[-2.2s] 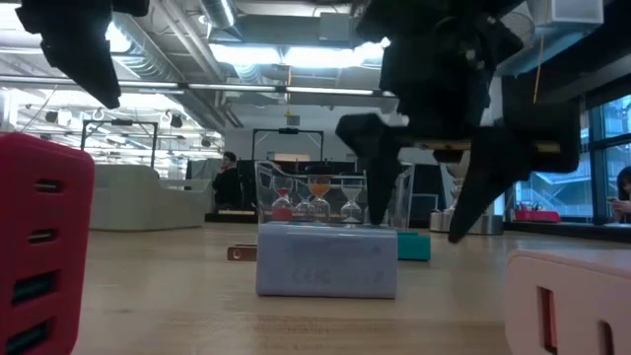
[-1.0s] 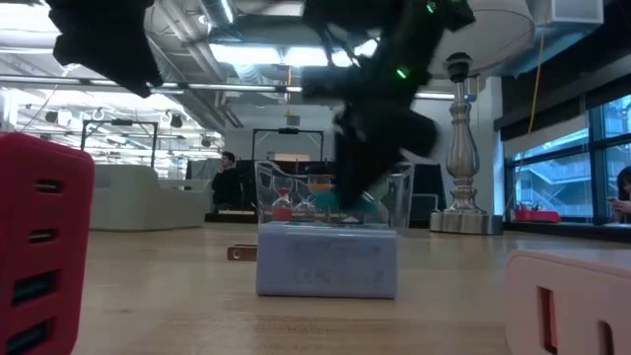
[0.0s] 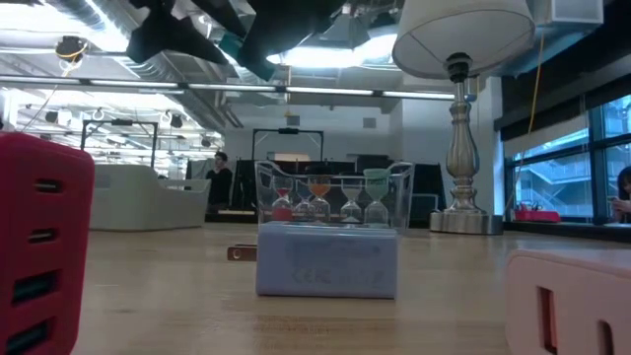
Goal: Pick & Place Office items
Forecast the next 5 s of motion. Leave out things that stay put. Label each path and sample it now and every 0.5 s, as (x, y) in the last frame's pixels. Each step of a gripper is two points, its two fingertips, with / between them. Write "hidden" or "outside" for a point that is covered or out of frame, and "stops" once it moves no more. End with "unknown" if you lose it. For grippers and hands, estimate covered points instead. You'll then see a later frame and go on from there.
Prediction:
teal charger: (247, 57) (249, 58) (248, 56) (222, 61) hidden hidden hidden hidden hidden hidden hidden
robot's left gripper: (227, 62)/(244, 37) (234, 59)/(243, 44) (238, 51)/(244, 41) (233, 52)/(238, 42) outside outside outside outside (157, 84)/(151, 67) (156, 88)/(147, 72) (149, 96)/(141, 83)
robot's right gripper: (245, 59)/(256, 53) (247, 60)/(258, 53) (248, 59)/(259, 50) (269, 32)/(277, 37) (381, 2)/(362, 44) outside/(359, 32) (366, 1)/(352, 43) (349, 14)/(337, 59) (336, 100)/(319, 148) (336, 216)/(303, 215) (337, 276)/(306, 255)

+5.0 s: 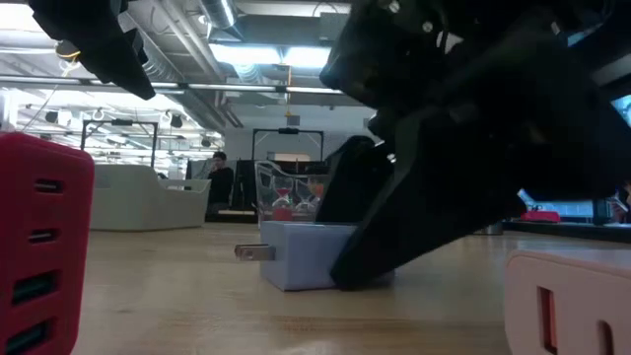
lavender wall charger: (323, 255) (312, 246) (292, 134) (280, 84) (270, 54) (262, 30) (265, 29) (271, 40) (215, 113) (166, 177) hidden
robot's left gripper: (149, 96)/(141, 83) (170, 93)/(166, 83) (213, 85)/(220, 71) (252, 64)/(269, 30) (262, 47)/(277, 4) (262, 41)/(273, 10) (265, 34)/(272, 14) (268, 47)/(276, 28) (199, 130)/(210, 129) (153, 175)/(164, 176) (140, 187)/(151, 187)
robot's right gripper: (337, 276)/(306, 255) (323, 266)/(310, 253) (294, 148)/(300, 143) (287, 109)/(296, 99) (256, 25)/(271, 24) (271, 41)/(284, 33) (274, 44)/(287, 31) (290, 55)/(303, 45) (342, 83)/(347, 82) (337, 81)/(346, 78) (336, 81)/(345, 77)

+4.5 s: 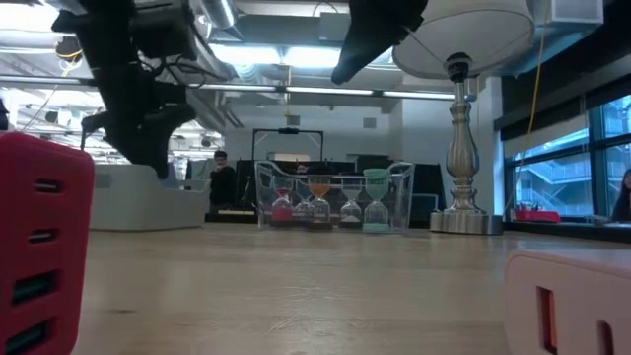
red multi-port USB charger: (37, 247) (37, 247) (37, 247) (37, 247) (37, 247) (37, 247) (37, 247) (20, 245) (91, 142) (230, 58) (199, 117)
robot's left gripper: (153, 175)/(164, 176) (140, 187)/(151, 187) (162, 161)/(174, 159) (195, 97)/(195, 74) (153, 19)/outside (120, 16)/outside (10, 128)/outside outside (15, 177)/outside (248, 22)/(257, 10) (197, 117)/(205, 121)
robot's right gripper: (337, 81)/(346, 78) (336, 81)/(345, 77) (337, 81)/(345, 78) (353, 73)/(354, 78) (358, 64)/(358, 72) (358, 62)/(363, 81) (362, 58)/(366, 81) (363, 58)/(365, 81) (362, 59)/(364, 81) (363, 60)/(363, 80) (356, 72)/(351, 70)

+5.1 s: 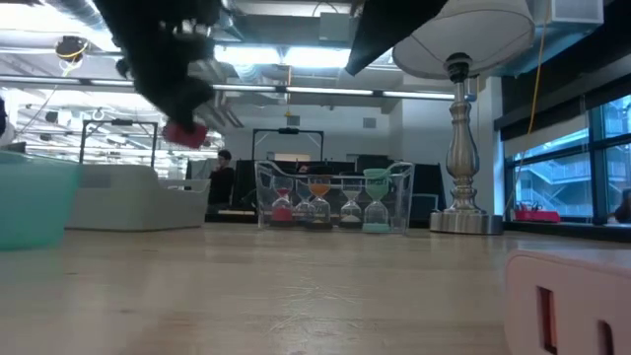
red multi-port USB charger: (185, 133) (171, 165) (162, 184) hidden hidden hidden hidden hidden hidden hidden hidden
robot's left gripper: (185, 124)/(193, 129) (150, 177)/(157, 182) (147, 183)/(154, 186) (148, 177)/(160, 181) (194, 123)/(206, 118) (223, 91)/(228, 80) (215, 75)/(217, 60) (207, 69)/(205, 50) (206, 70)/(204, 52) (203, 74)/(201, 57) (204, 73)/(201, 57)
robot's right gripper: (353, 72)/(351, 71) (348, 72)/(354, 76) (346, 73)/(354, 77) (345, 72)/(354, 77) (345, 72)/(354, 77) (346, 64)/(360, 84) outside/(392, 57) outside/(454, 85) outside/(559, 154) outside/(625, 241) outside/(629, 252)

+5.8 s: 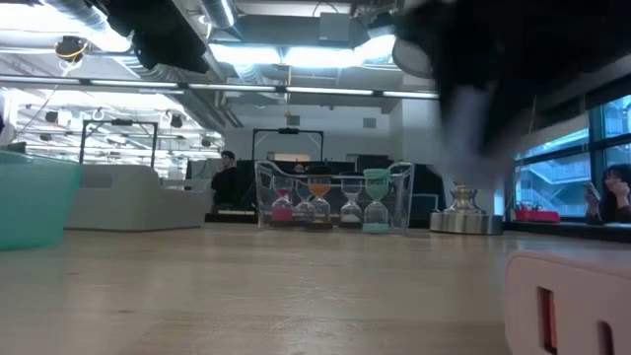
pale grey-blue charger: (477, 138) hidden hidden hidden hidden hidden hidden hidden (175, 121) (169, 127) (160, 137)
robot's left gripper: (206, 69)/(204, 52) (216, 35)/(203, 22) outside outside outside outside outside (240, 55)/(240, 54) (182, 117)/(184, 119) (162, 120)/(166, 118) (145, 120)/(154, 119)
robot's right gripper: (511, 174)/(479, 167) outside outside outside outside outside outside outside outside outside outside

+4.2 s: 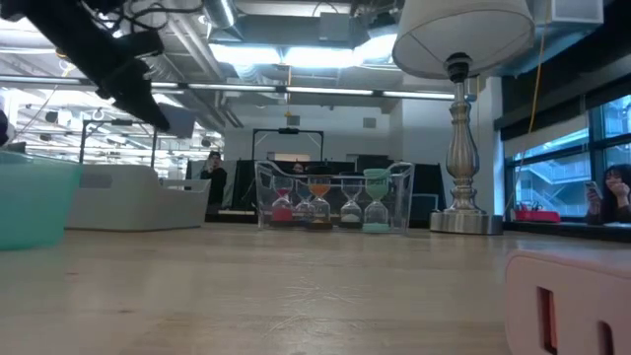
pale grey-blue charger: (175, 121) (165, 131) (156, 141) (151, 147) hidden hidden hidden hidden hidden hidden hidden
robot's left gripper: (165, 128)/(168, 129) (161, 119)/(166, 117) (138, 127)/(148, 127) (140, 169)/(150, 169) (140, 183)/(150, 184) (141, 183)/(151, 184) (142, 180)/(153, 182) (170, 145)/(183, 145) (174, 144)/(186, 142) stops
robot's right gripper: outside outside outside outside outside outside outside outside outside/(506, 18) outside/(629, 156) outside/(600, 223)

